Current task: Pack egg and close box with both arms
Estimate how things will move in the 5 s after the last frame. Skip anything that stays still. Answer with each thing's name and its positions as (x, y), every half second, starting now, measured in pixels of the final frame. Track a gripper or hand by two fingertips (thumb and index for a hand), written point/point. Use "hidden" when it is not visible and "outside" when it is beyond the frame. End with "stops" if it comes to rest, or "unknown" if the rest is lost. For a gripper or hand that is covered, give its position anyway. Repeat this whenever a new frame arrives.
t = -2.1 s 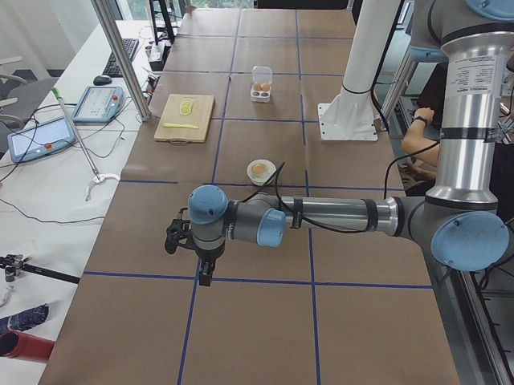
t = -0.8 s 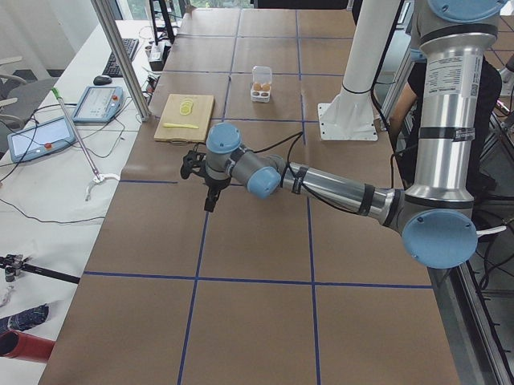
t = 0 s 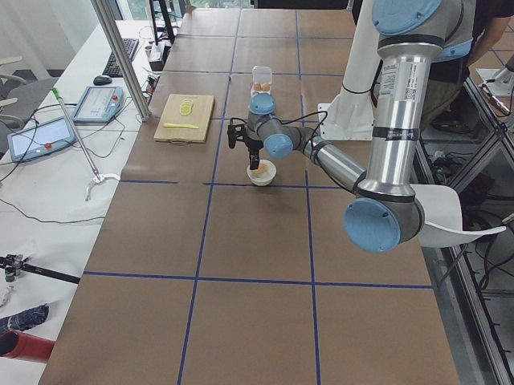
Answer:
brown egg: (259, 168) (259, 168) (259, 168) (259, 168) (258, 170) (257, 171) (256, 160) (255, 136) (253, 112) (255, 101) (257, 90)
left gripper: (253, 169)/(255, 167) (257, 172)/(258, 168) (261, 175)/(260, 170) (263, 177)/(261, 171) (261, 178)/(260, 172) (260, 178)/(259, 172) (259, 166)/(258, 161) (257, 142)/(257, 137) (255, 118)/(256, 113) (257, 106)/(257, 101) (260, 94)/(258, 90)

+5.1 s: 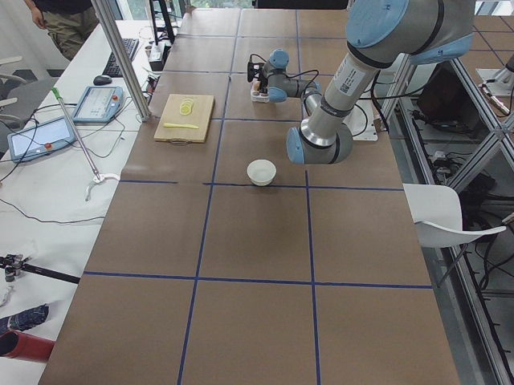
left gripper: (260, 91)/(259, 87) (259, 93)/(258, 89) (258, 94)/(257, 90) (253, 99)/(254, 95) (241, 106)/(243, 103) (220, 118)/(224, 115) (208, 134)/(211, 132) (201, 158)/(204, 154) (198, 185)/(201, 181) (192, 233)/(196, 229) (191, 271)/(195, 267)
right gripper: outside outside outside outside (252, 44)/(253, 41) (262, 61)/(262, 59) (264, 76)/(264, 73) (259, 79)/(259, 77) (249, 76)/(250, 73) (246, 49)/(247, 46) (244, 29)/(245, 26)
human hand on the left: (44, 22)/(43, 29) (72, 64)/(70, 72) (76, 69)/(76, 75) (77, 70)/(79, 76) (87, 72)/(91, 77) (103, 74)/(110, 79) stops
human hand on the right: outside (74, 31)/(78, 34) (62, 57)/(65, 61) (68, 66)/(74, 69) (86, 60)/(93, 61) (107, 45)/(114, 42) (117, 43)/(126, 39) (121, 42)/(130, 38) (121, 42)/(130, 38) (121, 47)/(131, 43) (120, 51)/(132, 47)

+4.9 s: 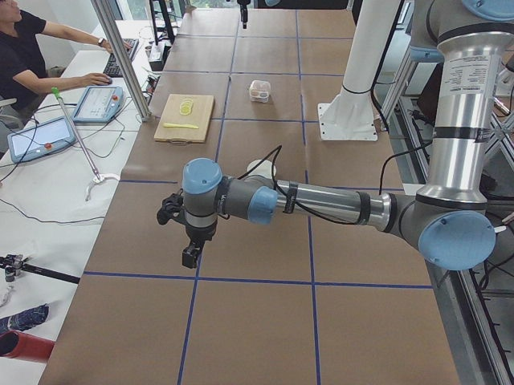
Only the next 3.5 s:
left gripper: (188, 267)/(192, 263) (199, 280)/(202, 275) (206, 288)/(209, 283) (206, 288)/(209, 283) (210, 287)/(212, 282) (213, 286)/(215, 281) stops
human hand on the right: (120, 51)/(132, 47) (120, 51)/(131, 47) (120, 51)/(130, 47) (119, 50)/(130, 46) (121, 46)/(131, 43) (123, 42)/(132, 39) stops

